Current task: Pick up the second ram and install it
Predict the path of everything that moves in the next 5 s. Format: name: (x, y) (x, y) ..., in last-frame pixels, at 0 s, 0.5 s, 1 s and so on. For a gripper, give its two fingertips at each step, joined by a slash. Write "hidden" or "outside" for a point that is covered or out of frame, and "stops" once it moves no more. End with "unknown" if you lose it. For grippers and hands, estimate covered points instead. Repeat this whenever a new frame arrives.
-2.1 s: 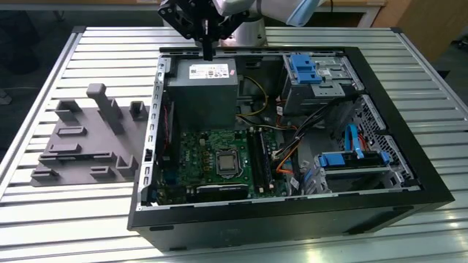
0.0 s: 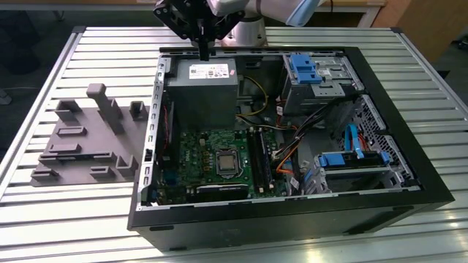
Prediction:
gripper: (205, 68)/(205, 68) (204, 68)/(204, 68) (203, 68)/(203, 68) (202, 68)/(201, 68) (200, 68)/(200, 68) (198, 68)/(198, 68) (196, 68)/(195, 68) (193, 68)/(193, 68) (190, 69)/(189, 69) (185, 69)/(185, 69) (180, 69)/(179, 69)

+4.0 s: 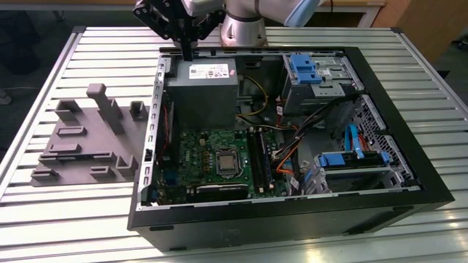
gripper: (190, 69)/(189, 69) (185, 69)/(185, 69) (180, 69)/(179, 69) (169, 69)/(168, 69) (158, 70)/(157, 70) (148, 70)/(148, 70) (139, 71)/(139, 71) (130, 71)/(130, 71) (122, 72)/(122, 72) (115, 72)/(114, 72) (107, 72)/(107, 72)

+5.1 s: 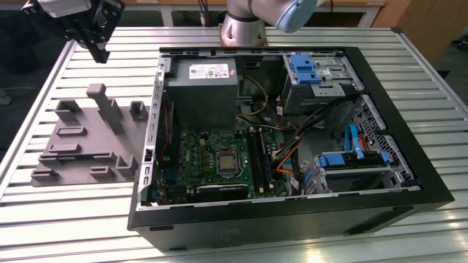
gripper: (106, 72)/(106, 72) (104, 73)/(103, 73) (102, 73)/(102, 73) (91, 73)/(91, 73) (82, 74)/(82, 74) (78, 77)/(77, 77) (66, 79)/(66, 79) (53, 81)/(53, 81) (43, 85)/(43, 85) (35, 88)/(35, 88) (34, 89)/(33, 89)

